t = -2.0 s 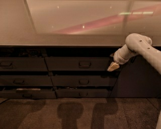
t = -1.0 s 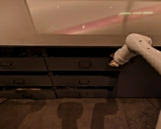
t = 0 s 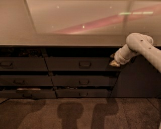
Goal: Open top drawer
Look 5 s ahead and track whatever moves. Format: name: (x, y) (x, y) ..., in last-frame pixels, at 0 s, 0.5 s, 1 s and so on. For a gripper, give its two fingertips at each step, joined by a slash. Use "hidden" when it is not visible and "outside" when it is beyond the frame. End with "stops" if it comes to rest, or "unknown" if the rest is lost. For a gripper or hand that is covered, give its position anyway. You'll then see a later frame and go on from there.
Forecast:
grey drawer with metal handle: (85, 64) (85, 64) (85, 65) (85, 66) stops
robot gripper: (110, 64)/(110, 56) (109, 65)/(110, 57) (110, 64)/(111, 58) (111, 64)/(110, 60) (112, 63)/(111, 61) (113, 64)/(112, 62) (113, 66)/(112, 63) (113, 64)/(112, 62) (113, 63)/(112, 61) (113, 62)/(114, 57) (113, 61)/(113, 57)

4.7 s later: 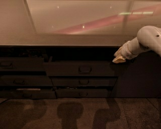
robot gripper: (113, 61)/(114, 55) (112, 60)/(113, 57) (112, 60)/(112, 58) (112, 63)/(112, 61) (110, 65)/(110, 62) (110, 63)/(110, 61) (110, 59)/(110, 57) (109, 59)/(109, 57) (110, 61)/(110, 58) (111, 62)/(111, 60) (112, 62)/(112, 60)

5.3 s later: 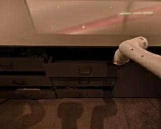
grey drawer with metal handle: (85, 68) (85, 69) (85, 71) (86, 72) stops
robot gripper: (113, 63)/(113, 60) (115, 65)/(115, 58) (116, 68)/(118, 54) (118, 72)/(121, 50) (123, 75)/(126, 48) (125, 87)/(129, 59) (127, 98)/(131, 69) (129, 104)/(136, 76) (130, 102)/(139, 75) (130, 100)/(139, 77) (131, 94)/(135, 82)

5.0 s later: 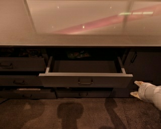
robot gripper: (131, 94)/(135, 82) (131, 90)/(133, 86) (125, 87)/(125, 84) (114, 84)/(115, 81) (104, 81)/(105, 78) (104, 82)/(104, 79) (106, 78)/(107, 75) (109, 74)/(110, 72) (110, 73)/(111, 71) (111, 74)/(111, 72) (111, 76)/(111, 73)

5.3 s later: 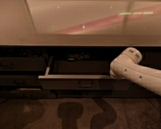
robot gripper: (111, 76)/(112, 74) (112, 84)/(114, 73) (112, 95)/(116, 64) (112, 93)/(116, 65) (111, 88)/(116, 66) (112, 85)/(116, 70) (113, 82)/(115, 74) (114, 79)/(114, 75) (114, 73)/(114, 71) (114, 76)/(114, 74) (115, 80)/(114, 77)

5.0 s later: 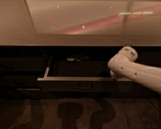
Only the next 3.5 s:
grey drawer with metal handle: (86, 75) (86, 77) (86, 78) (86, 78) (86, 79) (86, 84) (87, 89) (87, 92)
robot gripper: (115, 80)/(114, 77) (116, 83)/(115, 80) (116, 83)/(115, 79) (116, 83)/(116, 75) (116, 85)/(116, 71) (117, 94)/(118, 71) (124, 104)/(124, 80) (130, 112)/(130, 87)

